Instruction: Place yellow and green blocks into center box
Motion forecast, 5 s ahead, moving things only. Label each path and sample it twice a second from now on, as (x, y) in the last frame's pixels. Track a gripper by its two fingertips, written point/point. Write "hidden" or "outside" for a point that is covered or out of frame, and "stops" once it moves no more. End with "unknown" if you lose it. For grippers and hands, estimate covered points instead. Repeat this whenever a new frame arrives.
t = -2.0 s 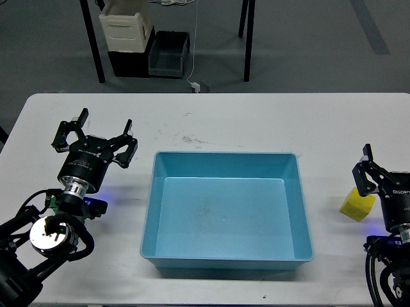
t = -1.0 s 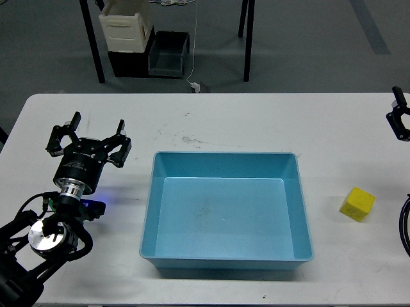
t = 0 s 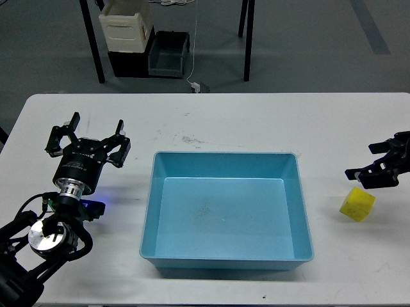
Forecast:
yellow block: (357, 204) (357, 204) (357, 204) (358, 204) (334, 146) (283, 146) (246, 186) (238, 208) (237, 214) stops
left gripper: (77, 114)/(122, 121) (76, 116)/(120, 124) (73, 119)/(117, 126) (72, 121)/(116, 128) (71, 120)/(115, 127) (68, 118)/(113, 126) (64, 116)/(108, 122) (55, 112)/(100, 118) (43, 108)/(89, 115) (47, 107)/(75, 112) (53, 107)/(60, 109)
right gripper: (347, 174)/(370, 148) (354, 210)/(374, 182) (347, 215)/(365, 186) (353, 217)/(371, 194) (328, 161)/(349, 135) (280, 163)/(298, 137) (246, 202)/(259, 177) (230, 211)/(241, 183) (212, 195)/(224, 161) (253, 149)/(272, 115) (299, 100)/(326, 67)

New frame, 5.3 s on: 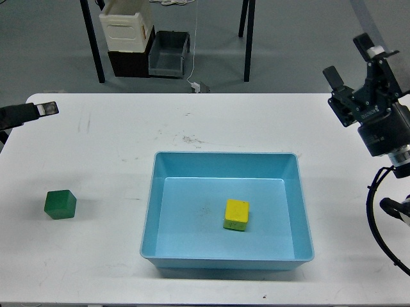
green block: (60, 205) (60, 205) (60, 205) (65, 205) (72, 205) (79, 205) (82, 198) (108, 192) (163, 195) (203, 198) (208, 224)
left gripper: (56, 107)/(51, 107) (58, 196)/(34, 176) (60, 222)/(37, 199) (70, 220)/(48, 199) (81, 216)/(62, 196) (92, 212)/(75, 194) (93, 203)/(76, 188) (116, 199)/(101, 183) (170, 204)/(156, 183) (210, 209)/(199, 184) (208, 217)/(199, 182)
right gripper: (328, 69)/(359, 37) (384, 108)/(406, 88) (392, 118)/(409, 101) (393, 118)/(409, 102) (394, 118)/(409, 102) (395, 118)/(409, 102) (397, 118)/(409, 102) (399, 119)/(409, 103) (402, 121)/(409, 105) stops

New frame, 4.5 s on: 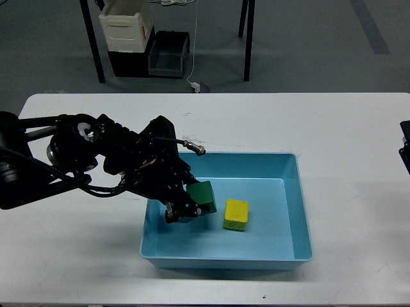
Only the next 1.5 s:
green block: (201, 198) (209, 227) (210, 233) (210, 233)
left gripper: (208, 210)/(197, 184) (208, 217)/(199, 182) (153, 127)/(166, 126) (82, 25)/(121, 64)
right gripper: (405, 122)/(409, 107) (402, 122)/(409, 107) (383, 118)/(406, 107) (361, 112)/(404, 105)

